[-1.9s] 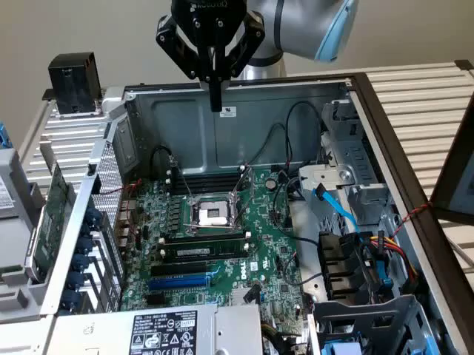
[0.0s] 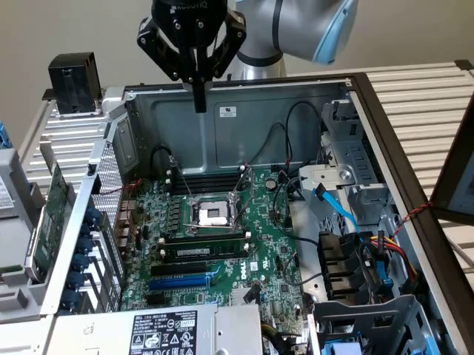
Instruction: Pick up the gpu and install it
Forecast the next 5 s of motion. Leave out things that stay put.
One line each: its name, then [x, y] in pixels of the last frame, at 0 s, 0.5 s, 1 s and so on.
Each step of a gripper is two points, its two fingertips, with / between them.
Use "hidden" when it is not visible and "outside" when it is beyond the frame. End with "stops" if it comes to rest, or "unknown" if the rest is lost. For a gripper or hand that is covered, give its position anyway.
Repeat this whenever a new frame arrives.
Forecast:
gripper: [216, 120]/[216, 120] [196, 122]/[196, 123] [174, 125]/[173, 125] [151, 128]/[150, 128] [131, 135]/[130, 135] [112, 143]/[112, 143] [94, 151]/[93, 151] [75, 154]/[75, 154] [56, 155]/[56, 155] [38, 157]/[37, 157] [18, 158]/[17, 158]

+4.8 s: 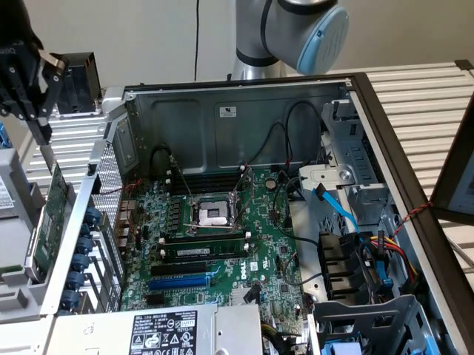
gripper: [26, 158]/[25, 158] [6, 160]/[6, 160] outside outside outside outside outside outside outside outside outside

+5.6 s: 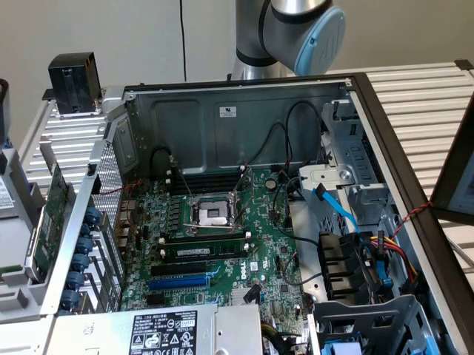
gripper: outside outside outside outside outside [2, 205]/outside outside outside [3, 219]/outside [7, 222]/outside [11, 227]/outside

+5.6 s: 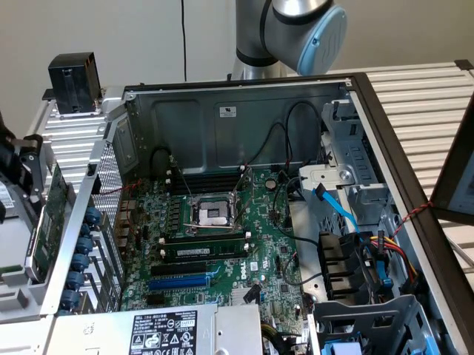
gripper: [16, 229]/outside [20, 230]/outside [21, 230]/outside [23, 234]/outside [27, 237]/outside [29, 239]/outside [31, 245]/outside [32, 245]/outside [34, 245]/outside [36, 248]/outside [38, 251]/[1, 253]

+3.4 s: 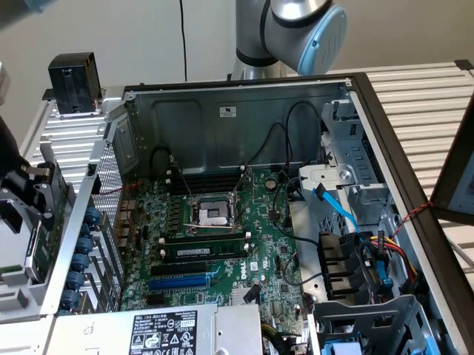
gripper: [32, 245]/outside [33, 245]/outside [36, 247]/outside [38, 250]/[1, 253] [39, 251]/[2, 254] [37, 252]/[6, 254] [35, 253]/[10, 255] stops

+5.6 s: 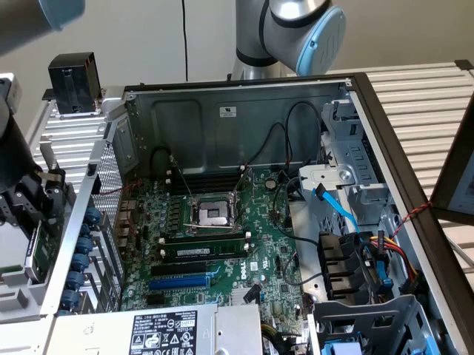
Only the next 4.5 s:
green graphics card: [46, 220] [45, 220] [43, 218] [40, 211] [34, 198] [29, 186] [25, 173] [24, 161] [23, 148] [22, 134]
gripper: [36, 254]/[10, 256] [31, 255]/[17, 256] [31, 255]/[17, 256] [26, 245]/[12, 247] [19, 232]/[5, 233] [12, 218]/outside [7, 205]/outside [9, 193]/outside [10, 179]/outside [6, 165]/outside

